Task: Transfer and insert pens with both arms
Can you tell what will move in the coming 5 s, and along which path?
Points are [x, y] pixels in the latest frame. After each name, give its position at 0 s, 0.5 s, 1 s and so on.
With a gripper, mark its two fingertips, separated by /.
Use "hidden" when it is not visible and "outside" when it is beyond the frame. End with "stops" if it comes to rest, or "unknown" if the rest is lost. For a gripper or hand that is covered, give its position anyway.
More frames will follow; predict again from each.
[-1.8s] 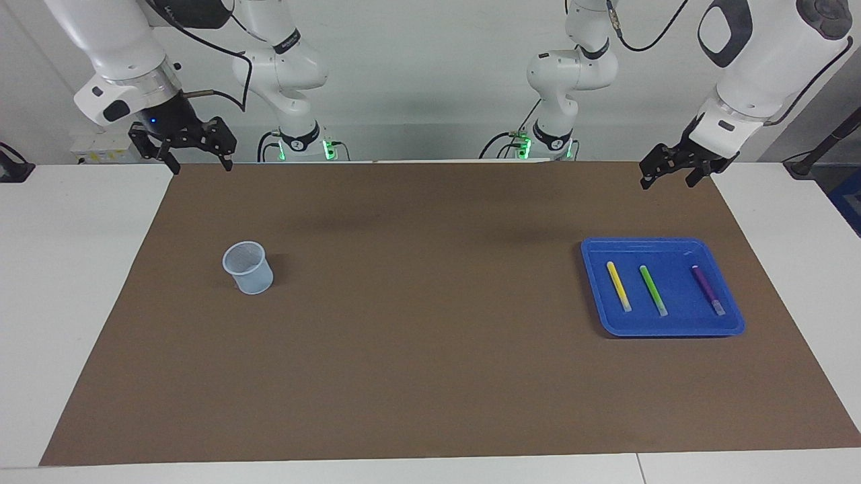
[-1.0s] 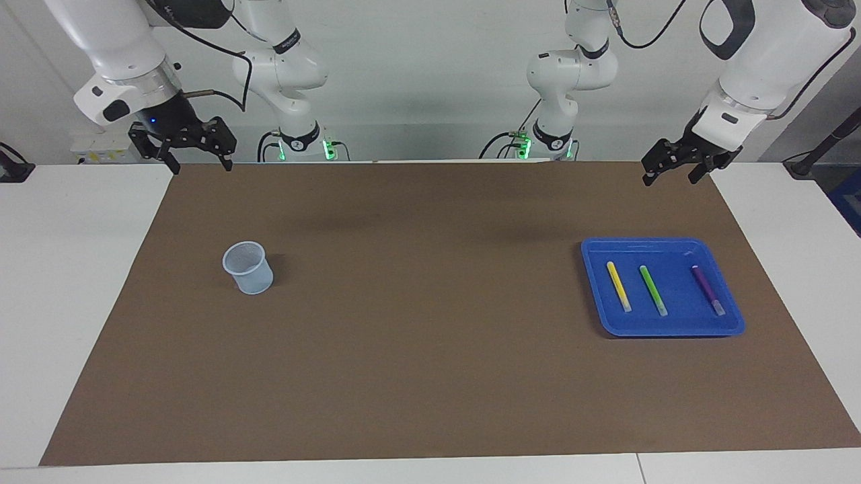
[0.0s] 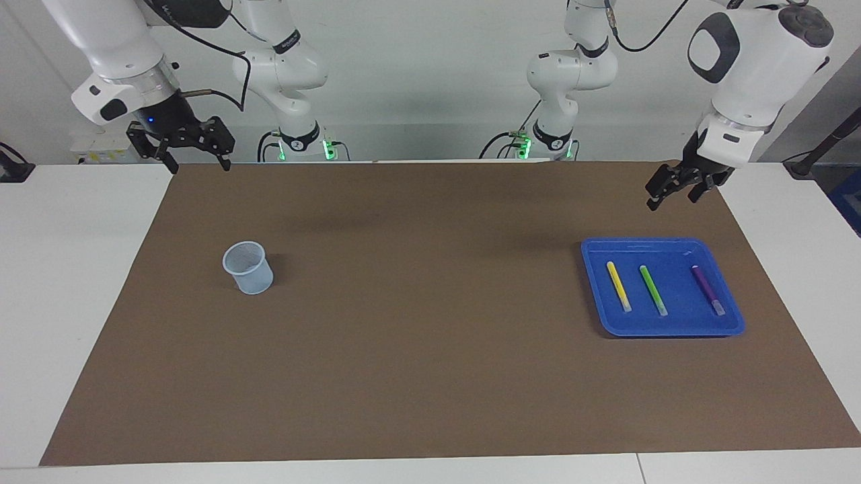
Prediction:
yellow pen: [619, 286] [619, 286] [619, 286] [619, 286] [619, 286] [619, 286] [619, 286] [618, 286] [618, 281] [606, 262] [572, 228]
robot's left gripper: [654, 207]/[692, 199] [646, 256]/[682, 247] [655, 275]/[689, 266] [628, 292]/[662, 284] [610, 296]/[644, 289] [603, 291]/[635, 284] [601, 287]/[626, 282] [610, 285]/[616, 284] [610, 281]/[615, 280] [606, 261]/[611, 259] [561, 229]/[565, 225]
robot's right gripper: [177, 170]/[226, 167] [177, 170]/[226, 167] [177, 170]/[226, 167] [177, 170]/[226, 167] [181, 170]/[229, 167] [183, 171]/[231, 167] [208, 172]/[256, 165] [229, 175]/[275, 166] [257, 180]/[300, 168] [291, 186]/[331, 173] [324, 188]/[358, 172]

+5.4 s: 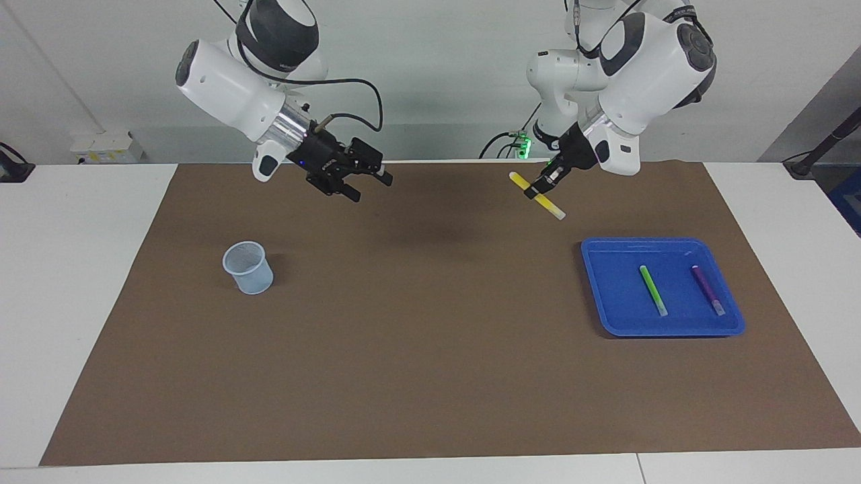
yellow pen: [537, 195] [509, 194] [480, 194] [465, 190] [460, 188] [454, 187] [455, 188] [454, 189] [437, 196] [391, 207] [338, 216]
robot's left gripper: [530, 196]/[533, 192] [501, 197]/[502, 191] [474, 198]/[473, 193] [458, 193]/[457, 188] [453, 191]/[452, 185] [446, 190]/[446, 185] [449, 190]/[449, 185] [448, 193]/[447, 180] [476, 206]/[474, 176] [528, 213]/[533, 186] [563, 214]/[575, 192]
robot's right gripper: [359, 198]/[389, 182] [387, 197]/[413, 182] [414, 184]/[440, 169] [420, 182]/[444, 167] [424, 183]/[446, 170] [431, 184]/[447, 175] [436, 184]/[443, 180] [438, 182]/[444, 179] [426, 189]/[432, 186] [381, 206]/[388, 204] [327, 211]/[335, 210]

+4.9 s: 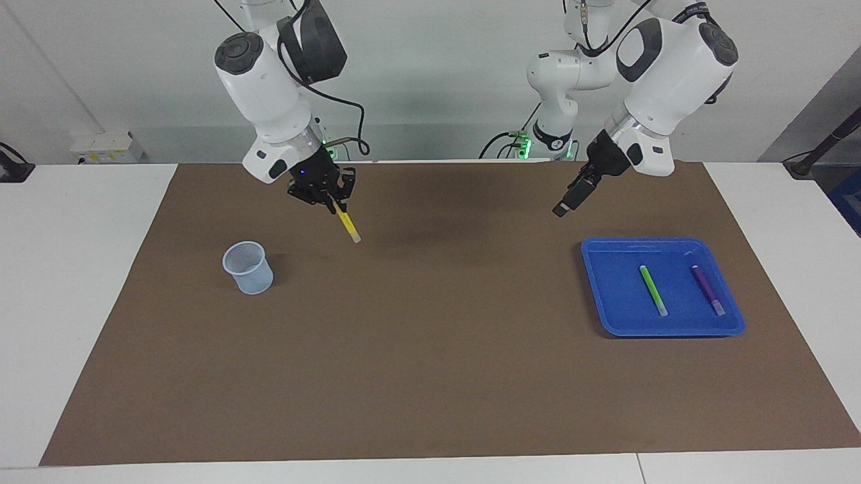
yellow pen: [343, 216] [297, 216] [257, 218] [238, 222] [240, 228] [240, 239] [241, 251] [246, 261] stops
robot's left gripper: [559, 213]/[572, 192] [564, 214]/[578, 193] [578, 214]/[596, 195] [619, 216]/[648, 203] [637, 252]/[672, 245] [637, 283]/[675, 282] [656, 293]/[692, 291] [647, 299]/[682, 298] [645, 300]/[669, 299] [652, 299]/[658, 299] [654, 292]/[660, 291]
robot's right gripper: [334, 211]/[342, 210] [285, 209]/[293, 208] [245, 213]/[254, 212] [232, 215]/[240, 214] [232, 221]/[241, 220] [233, 230]/[242, 229] [235, 248]/[244, 247] [232, 254]/[243, 253] [215, 252]/[257, 248] [209, 245]/[253, 241] [206, 228]/[251, 224]

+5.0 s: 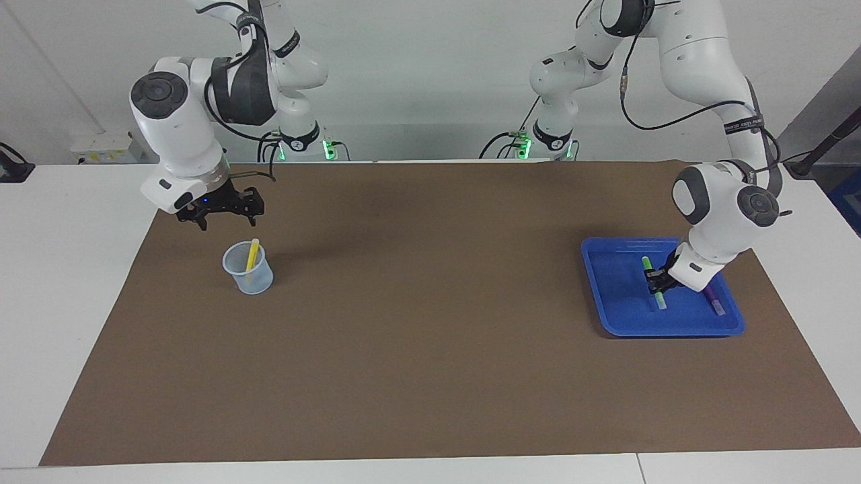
green pen: [654, 282] [636, 265] [585, 242] [534, 229] [493, 221] [462, 207] [439, 197] stops
robot's left gripper: [653, 292]/[660, 291] [639, 276]/[644, 274] [594, 252]/[597, 248] [540, 238]/[541, 233] [500, 232]/[500, 226] [470, 214]/[469, 208] [445, 203]/[445, 197] stops
robot's right gripper: [206, 227]/[252, 223] [224, 211]/[268, 205] [273, 206]/[311, 194] [327, 199]/[362, 182] [362, 195]/[393, 176] [386, 197]/[414, 179] [396, 196]/[423, 178] [406, 195]/[425, 182] [417, 189]/[423, 184] stops

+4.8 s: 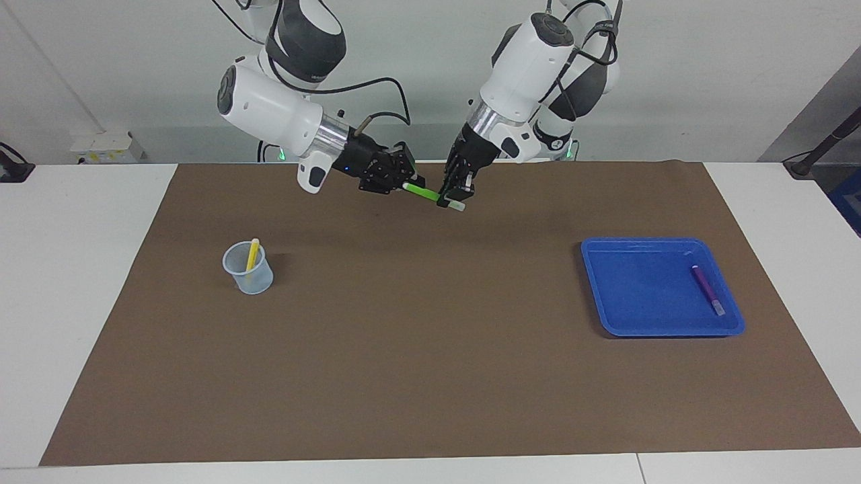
green pen: [433, 196] [433, 196] [431, 199] [397, 212] [351, 216] [299, 217] [254, 220] [232, 228] [231, 240] [236, 252] [240, 263]
robot's left gripper: [441, 205]/[441, 200] [441, 205]/[441, 200] [445, 211]/[442, 188] [491, 222]/[490, 191] [569, 224]/[576, 195] [633, 224]/[629, 195] [652, 229]/[647, 200] [667, 230]/[680, 209] [669, 258]/[703, 246] [676, 274]/[714, 270] [682, 280]/[721, 280]
robot's right gripper: [417, 189]/[423, 184] [417, 189]/[423, 184] [414, 191]/[421, 187] [389, 204]/[396, 200] [339, 206]/[348, 204] [286, 203]/[296, 201] [241, 207]/[251, 206] [217, 216]/[227, 215] [219, 226]/[229, 225] [225, 238]/[235, 237] [229, 251]/[238, 250]

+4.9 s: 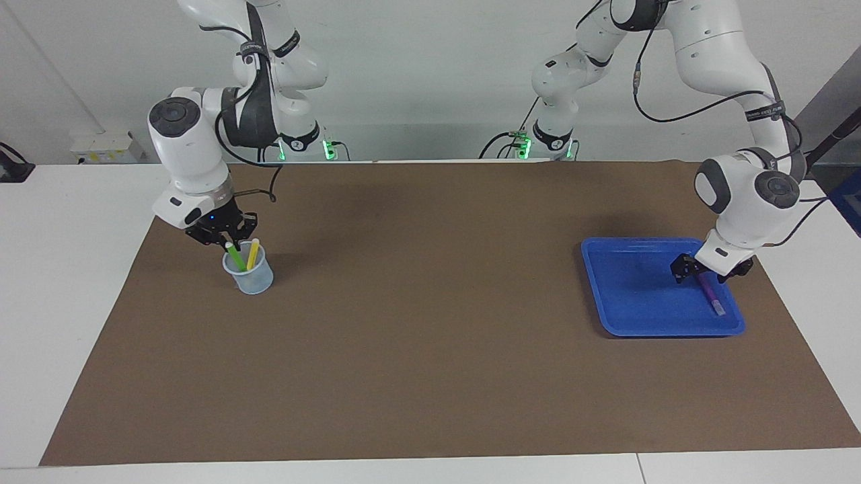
purple pen: [706, 288] [706, 288] [706, 288] [706, 288] [706, 288] [706, 288] [706, 288] [698, 293] [695, 292] [690, 285] [634, 264]
robot's left gripper: [680, 281]/[720, 280] [681, 279]/[720, 279] [681, 278]/[718, 277] [681, 280]/[718, 277] [677, 280]/[714, 278] [675, 279]/[711, 276] [676, 279]/[708, 277] [687, 280]/[695, 280] [688, 279]/[695, 278] [678, 270]/[684, 269] [624, 253]/[627, 249]
robot's right gripper: [228, 250]/[237, 249] [231, 255]/[240, 254] [219, 252]/[251, 250] [210, 238]/[253, 235] [212, 222]/[256, 219] [235, 214]/[278, 208] [273, 211]/[311, 200] [302, 210]/[335, 195] [336, 205]/[365, 188] [346, 203]/[375, 186] [364, 197]/[394, 178]

